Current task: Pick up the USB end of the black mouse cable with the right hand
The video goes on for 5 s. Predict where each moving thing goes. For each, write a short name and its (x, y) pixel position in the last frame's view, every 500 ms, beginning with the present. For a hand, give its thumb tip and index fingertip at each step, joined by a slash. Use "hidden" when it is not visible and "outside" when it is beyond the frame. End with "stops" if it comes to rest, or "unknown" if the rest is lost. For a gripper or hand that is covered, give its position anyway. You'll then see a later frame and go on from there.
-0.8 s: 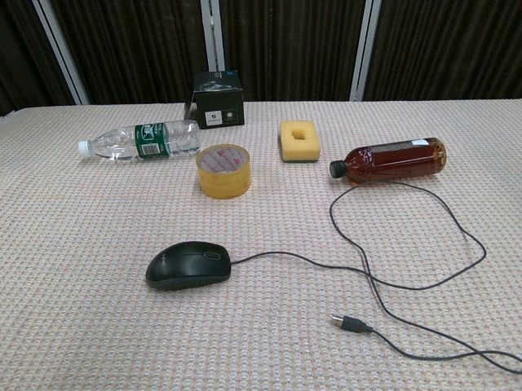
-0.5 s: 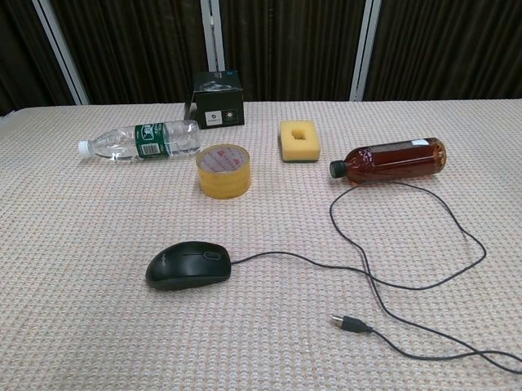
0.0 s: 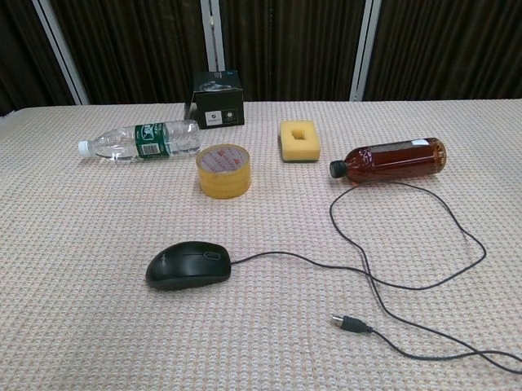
black USB plug of mouse cable: (352, 324) (352, 324) (352, 324) (352, 324) (352, 324) (352, 324) (352, 324) (352, 324) (356, 321) (357, 322) (350, 246)
right robot hand: outside outside outside outside (419, 304)/(390, 268) (360, 322)/(344, 298) (337, 325)/(321, 303) (337, 329)/(322, 308) (353, 330)/(339, 311) (360, 329)/(354, 317) (354, 253)/(351, 240)

